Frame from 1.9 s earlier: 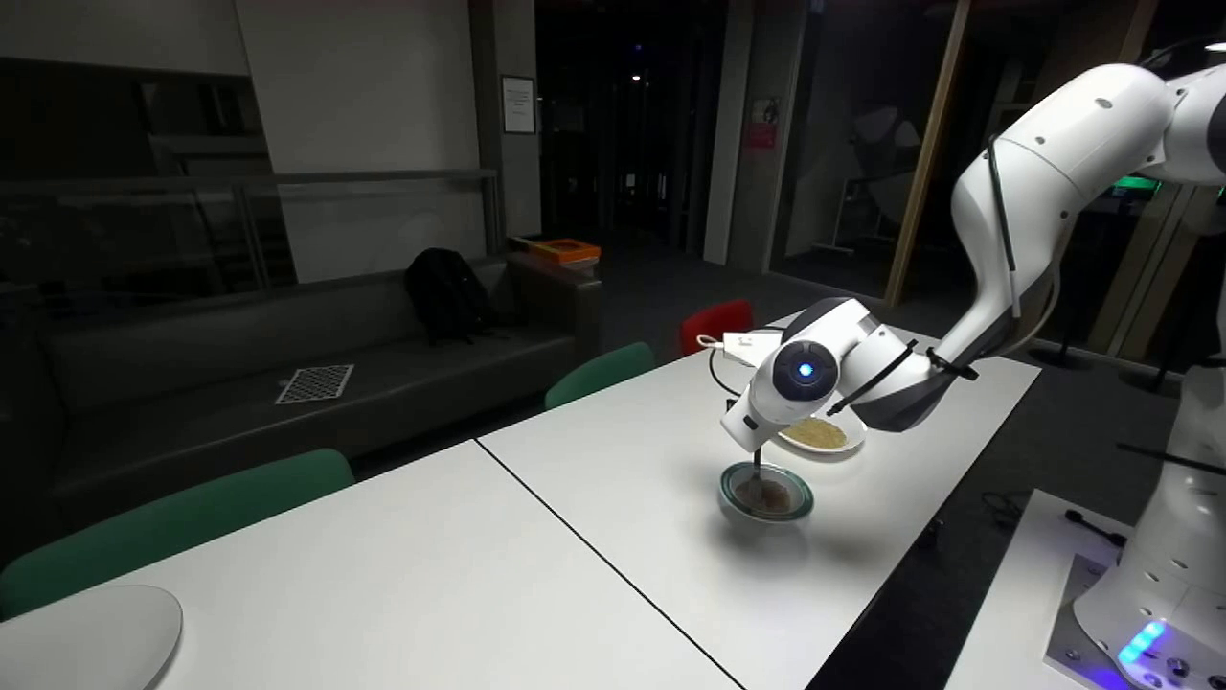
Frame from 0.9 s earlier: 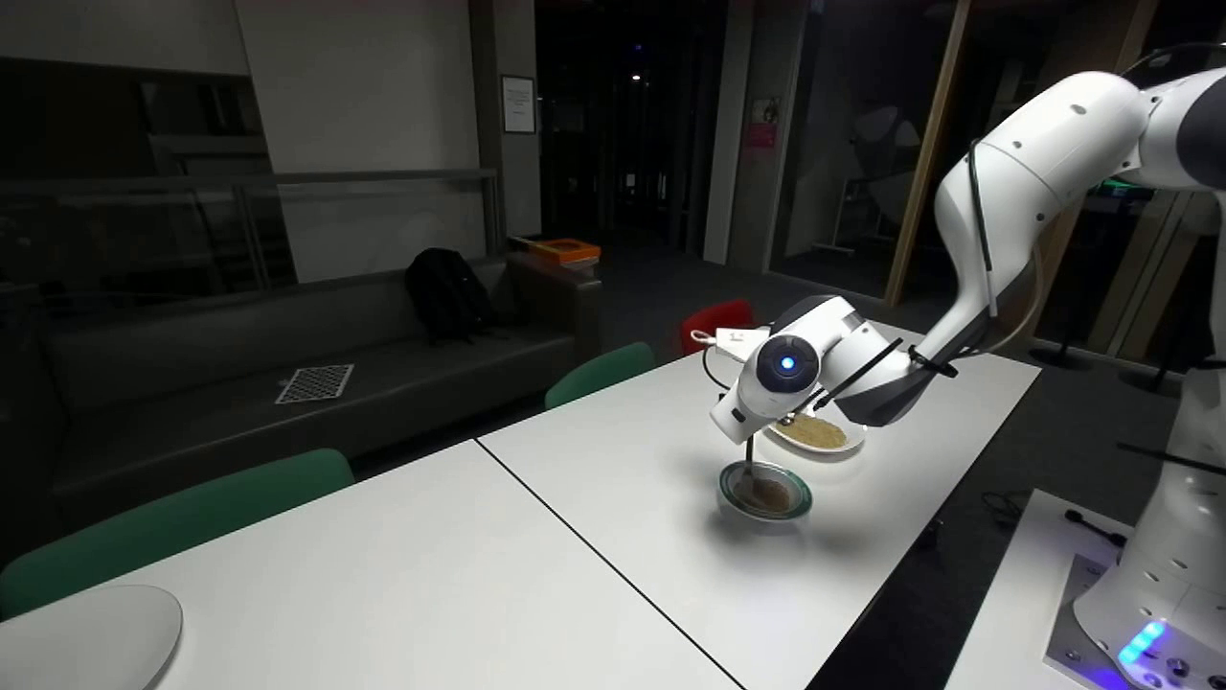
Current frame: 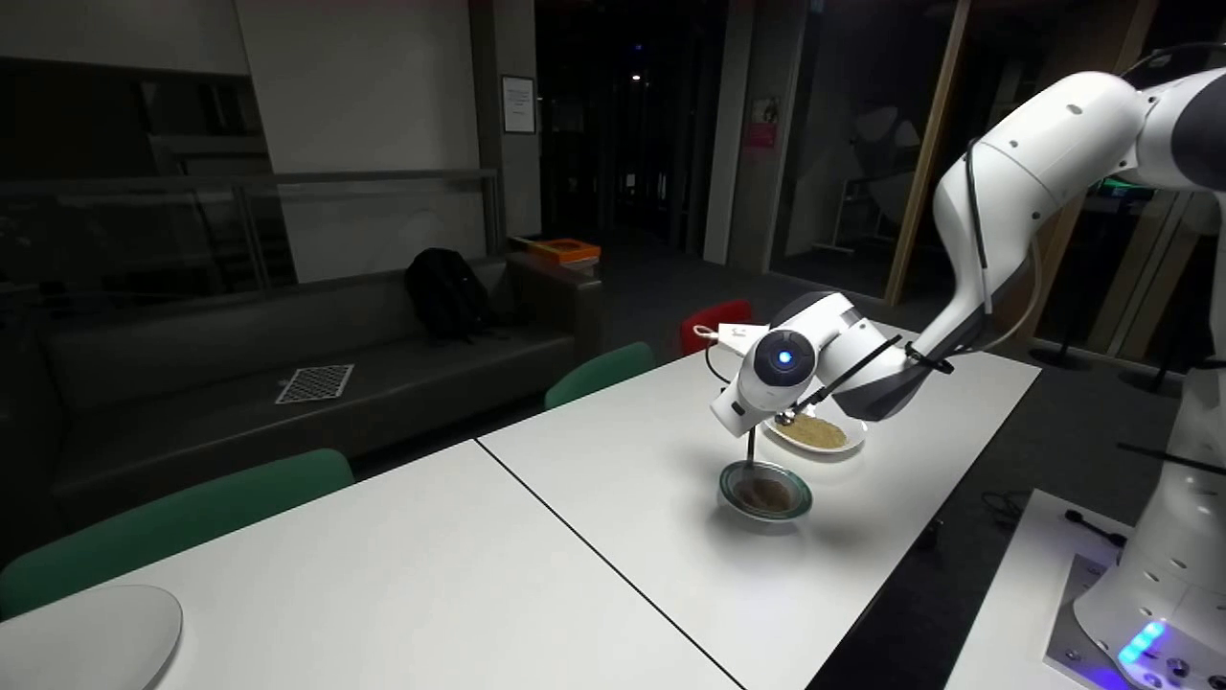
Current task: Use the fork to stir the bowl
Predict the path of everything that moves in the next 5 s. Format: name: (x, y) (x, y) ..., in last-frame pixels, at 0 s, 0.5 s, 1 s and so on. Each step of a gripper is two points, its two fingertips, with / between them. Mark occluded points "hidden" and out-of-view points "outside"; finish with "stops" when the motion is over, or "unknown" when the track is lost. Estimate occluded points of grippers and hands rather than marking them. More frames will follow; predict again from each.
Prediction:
black-handled fork: (751, 454) (758, 456) (765, 457) (772, 458) (772, 464) (772, 470) (771, 475) (762, 473) (754, 470) stops
gripper: (747, 406)/(752, 407) (753, 407)/(759, 407) (764, 405)/(769, 406) (768, 407)/(774, 407) (773, 413)/(779, 413) (770, 416)/(776, 416) (765, 418)/(771, 418) (758, 415)/(764, 415) (748, 416)/(754, 416) stops

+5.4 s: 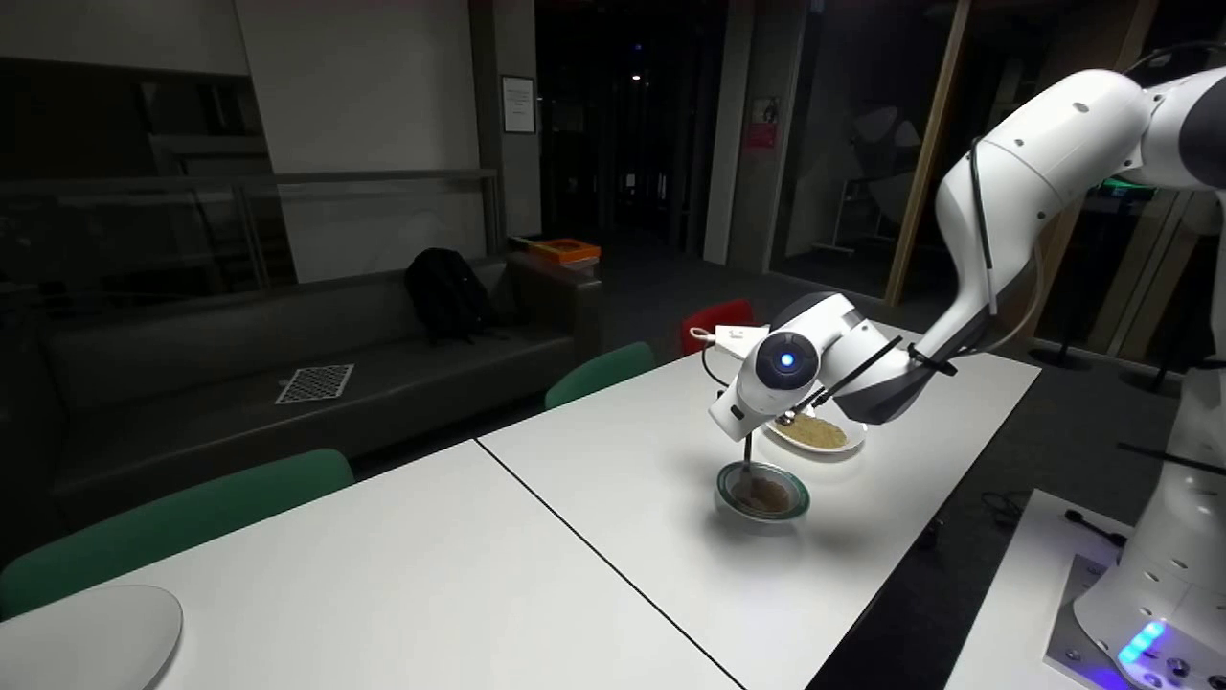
black-handled fork: (747, 460) (754, 457) (760, 454) (766, 455) (773, 458) (775, 463) (775, 467) (774, 471) (768, 473) (759, 470) (751, 465)
gripper: (743, 409)/(749, 409) (749, 404)/(755, 404) (757, 405)/(762, 405) (763, 405)/(769, 405) (769, 407)/(775, 407) (773, 411)/(779, 411) (771, 416)/(777, 416) (767, 418)/(773, 418) (762, 419)/(768, 419) (756, 416)/(762, 417) (746, 416)/(752, 416)

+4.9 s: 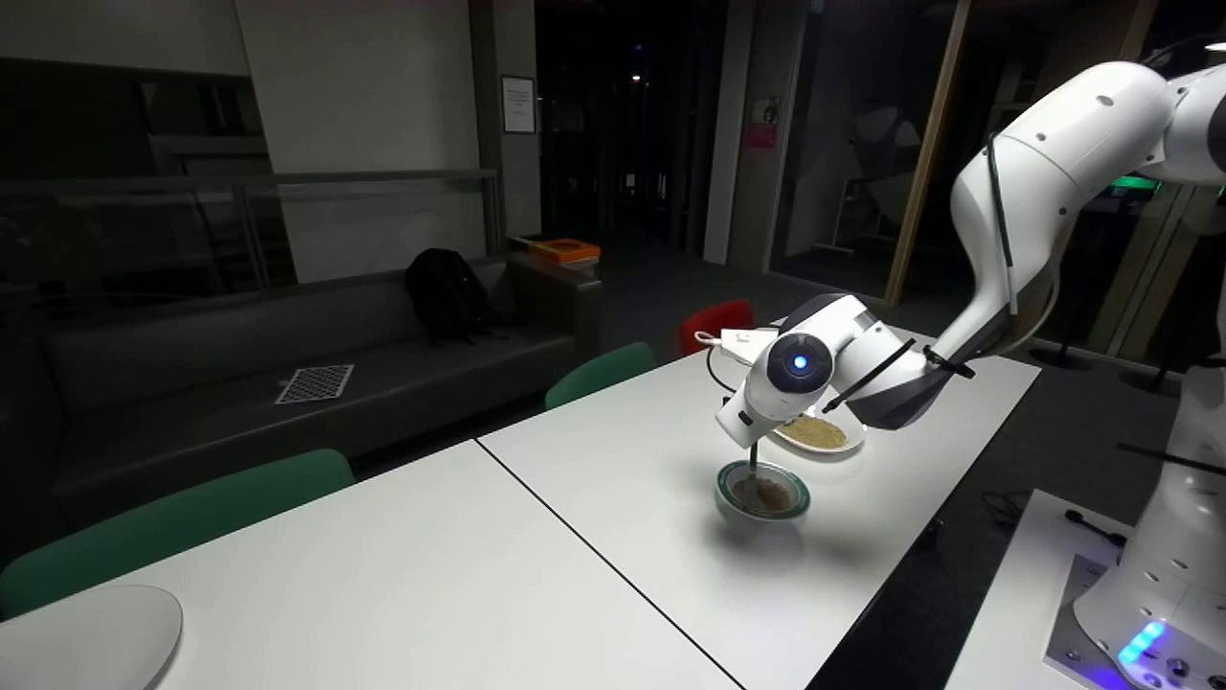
black-handled fork: (753, 468) (747, 460) (745, 456) (748, 452) (751, 448) (758, 446) (768, 448) stops
gripper: (748, 416)/(754, 416) (742, 413)/(748, 413) (743, 410)/(749, 410) (746, 407)/(751, 408) (749, 405)/(755, 405) (756, 401)/(762, 402) (766, 403)/(772, 403) (773, 407)/(779, 407) stops

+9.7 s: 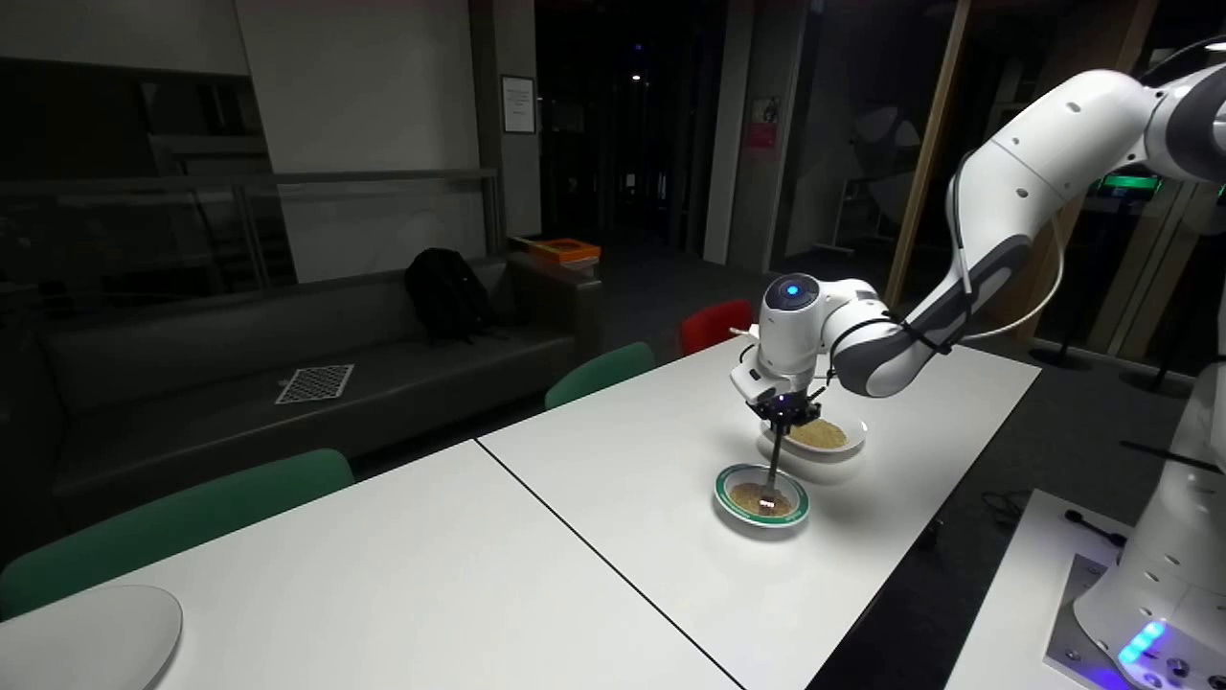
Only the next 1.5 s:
gripper: (775, 430)/(781, 432) (772, 432)/(782, 434) (760, 431)/(797, 439) (750, 415)/(796, 428)

